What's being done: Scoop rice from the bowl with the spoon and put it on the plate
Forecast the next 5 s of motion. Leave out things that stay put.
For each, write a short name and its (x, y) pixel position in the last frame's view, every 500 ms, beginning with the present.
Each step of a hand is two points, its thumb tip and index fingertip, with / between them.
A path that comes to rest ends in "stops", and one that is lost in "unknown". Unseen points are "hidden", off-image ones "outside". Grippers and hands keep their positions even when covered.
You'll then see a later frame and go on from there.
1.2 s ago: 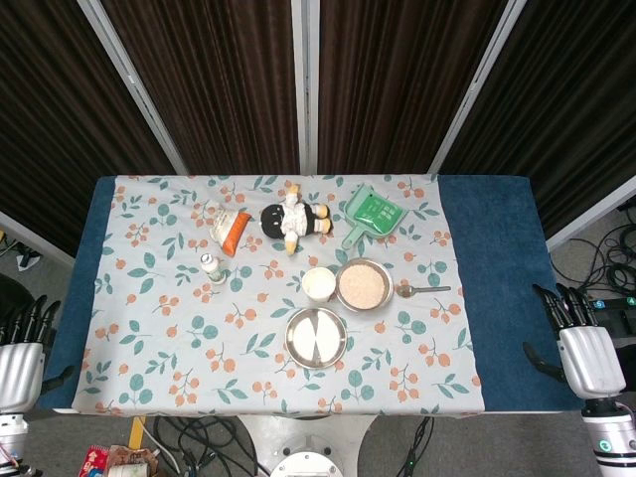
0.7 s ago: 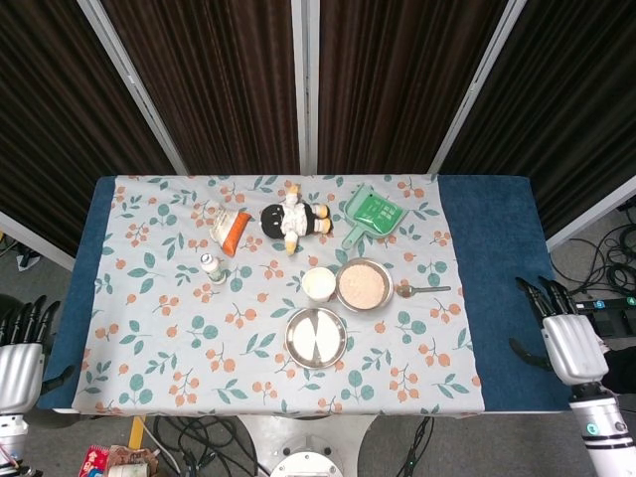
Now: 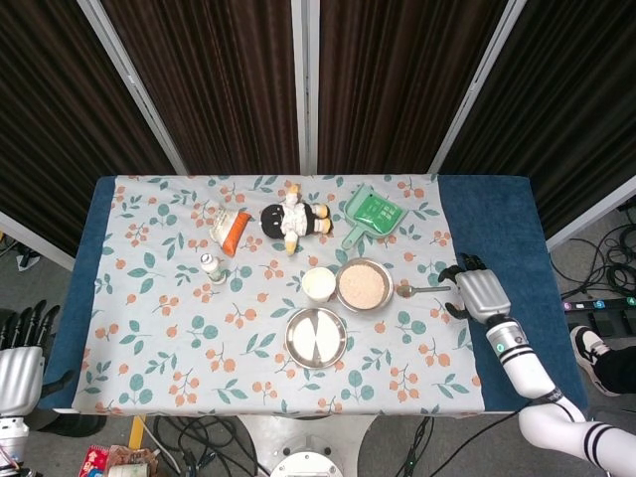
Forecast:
metal spoon: (421, 290) (421, 290) (421, 290) (421, 290) (422, 291) (432, 286) (422, 277) (400, 275) (384, 277) (378, 281) (391, 277)
right robot hand: (446, 304)/(440, 279) (435, 297)/(428, 278) (432, 295)/(426, 282) (430, 294)/(426, 285) (429, 294)/(426, 287) (440, 290)/(437, 282) (431, 280)/(425, 273) (405, 278)/(398, 270) (385, 279)/(377, 271) (384, 282)/(376, 274) (399, 280)/(396, 272)

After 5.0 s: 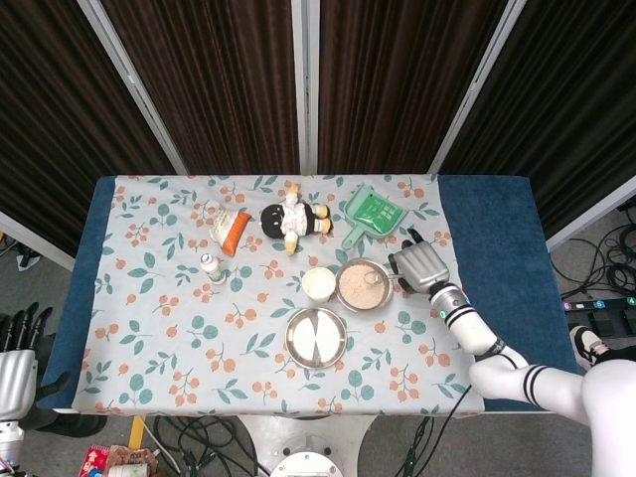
metal spoon: (391, 277) (378, 269) (346, 270) hidden hidden hidden (324, 298) (318, 335) stops
right robot hand: (399, 280)/(396, 272) (389, 272)/(384, 264) (355, 271)/(348, 263) (332, 273)/(323, 266) (325, 276)/(315, 268) (325, 277)/(316, 267) (321, 293)/(315, 286) (308, 322)/(303, 314) (310, 325)/(305, 313) (356, 320)/(345, 302) (486, 319)/(475, 268)

